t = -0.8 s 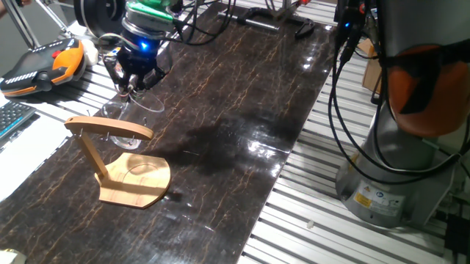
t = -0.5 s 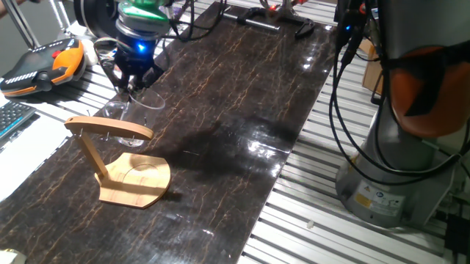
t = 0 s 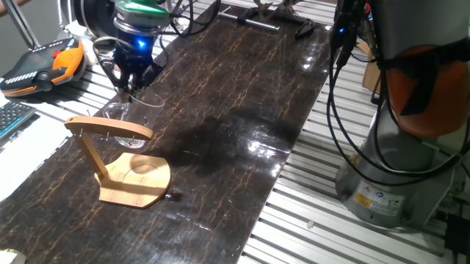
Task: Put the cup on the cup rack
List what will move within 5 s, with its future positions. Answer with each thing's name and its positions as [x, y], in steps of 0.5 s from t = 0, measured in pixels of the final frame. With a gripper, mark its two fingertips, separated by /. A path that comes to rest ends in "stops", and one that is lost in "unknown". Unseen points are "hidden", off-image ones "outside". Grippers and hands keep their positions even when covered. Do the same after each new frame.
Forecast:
clear plastic cup with handle: [135, 117] [126, 117] [115, 117] [112, 117] [111, 117] [113, 117] [114, 118] [112, 119] [112, 122] [114, 127] [117, 131]
gripper: [127, 99]/[129, 99] [117, 97]/[119, 98] [106, 96]/[108, 97] [103, 97]/[105, 97] [103, 98]/[105, 98] [108, 98]/[109, 98] [108, 101]/[109, 101] [107, 104]/[108, 104] [104, 104]/[111, 104] [102, 91]/[110, 90] [98, 90]/[104, 89]

